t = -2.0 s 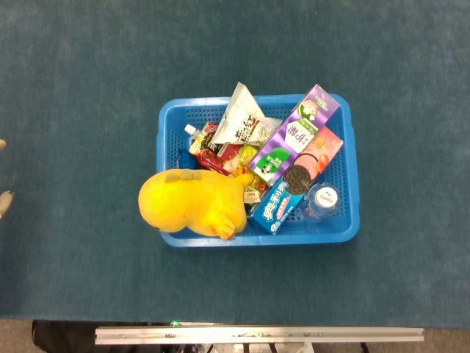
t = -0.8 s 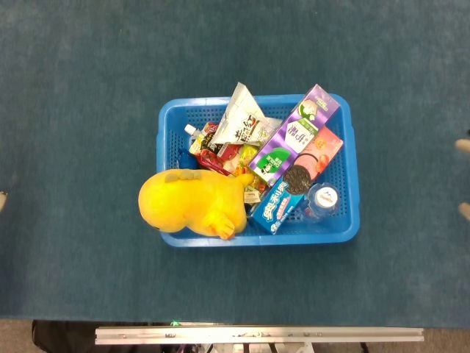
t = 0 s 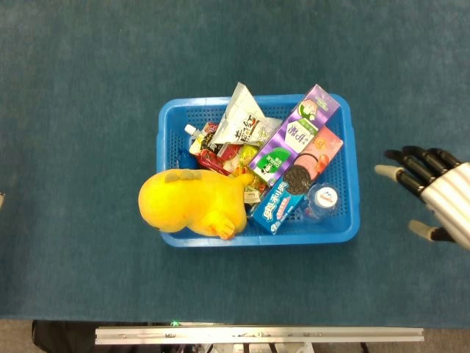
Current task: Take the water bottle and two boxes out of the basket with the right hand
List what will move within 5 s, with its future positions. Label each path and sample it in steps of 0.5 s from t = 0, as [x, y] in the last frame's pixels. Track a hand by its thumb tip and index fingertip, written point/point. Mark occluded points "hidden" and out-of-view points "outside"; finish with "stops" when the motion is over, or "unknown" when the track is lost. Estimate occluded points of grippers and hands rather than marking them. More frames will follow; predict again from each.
clear water bottle: [318, 204] [318, 204] [318, 204] [318, 204] [318, 204] [318, 204] [322, 210] [322, 207] [319, 199] [330, 184] [373, 191]
purple toothpaste box: [294, 135] [294, 135] [294, 135] [294, 135] [294, 135] [294, 135] [294, 135] [294, 135] [282, 126] stops
right robot hand: [411, 224]/[377, 168] [383, 220]/[342, 166] [363, 221]/[318, 169] [346, 226]/[298, 175] [334, 226]/[286, 178] [332, 225]/[297, 189] [332, 227]/[311, 202] [331, 222]/[314, 197] [327, 218]/[310, 189] [340, 209]/[325, 176] [385, 219]/[369, 183]

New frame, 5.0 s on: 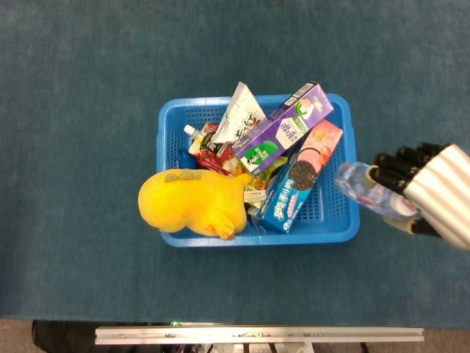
clear water bottle: [373, 191] [418, 206] [436, 223] [446, 238] [449, 247] [441, 252] stops
right robot hand: [385, 219]/[369, 183] [425, 230]/[411, 195] [440, 242]/[428, 209] [451, 256]/[439, 223] [455, 265]/[444, 232] [457, 268]/[417, 209] [416, 235]/[375, 177] [369, 194]/[327, 141] [327, 172]/[284, 124] [302, 165]/[260, 120] [295, 165]/[254, 121]

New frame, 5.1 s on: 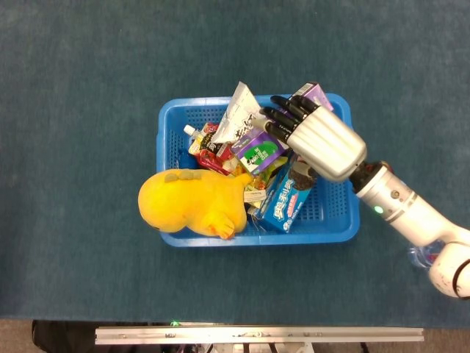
purple toothpaste box: [283, 129] [283, 129] [283, 129] [283, 129] [288, 128] [288, 124] [310, 117] [358, 107] [419, 119] [457, 152] [467, 174]
right robot hand: [295, 165]/[253, 121] [285, 160]/[248, 115] [286, 157]/[254, 115] [287, 154]/[265, 118] [288, 153]/[269, 122] [288, 150]/[269, 118] [311, 147]/[293, 113] [356, 140]/[341, 103] [411, 150]/[399, 108] [453, 174]/[440, 132] [468, 192]/[457, 150]

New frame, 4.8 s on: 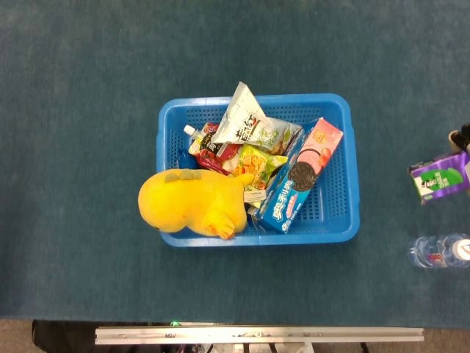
purple toothpaste box: [467, 171] [467, 178] [467, 186] [467, 192] stops
right robot hand: [467, 189]/[455, 147] [468, 196]/[461, 154] [469, 200]/[463, 155] [469, 193]/[450, 143] [412, 185]/[380, 141] [365, 188]/[329, 151] [338, 192]/[299, 159] [320, 195]/[282, 163] [314, 192]/[277, 161] [314, 189]/[282, 161] [318, 187]/[287, 159]

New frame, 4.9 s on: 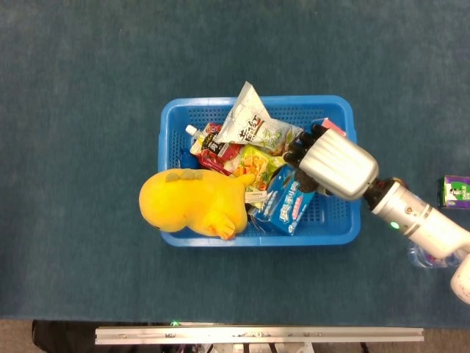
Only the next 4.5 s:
blue and pink Oreo box: [303, 176] [309, 168] [353, 149] [398, 151] [421, 169] [415, 175] [402, 171] stops
right robot hand: [317, 189]/[286, 161] [322, 179]/[292, 150] [367, 167]/[335, 133] [409, 170]/[379, 134] [432, 186]/[404, 148] [438, 194]/[408, 154] [443, 194]/[410, 149] [455, 185]/[421, 135] outside outside

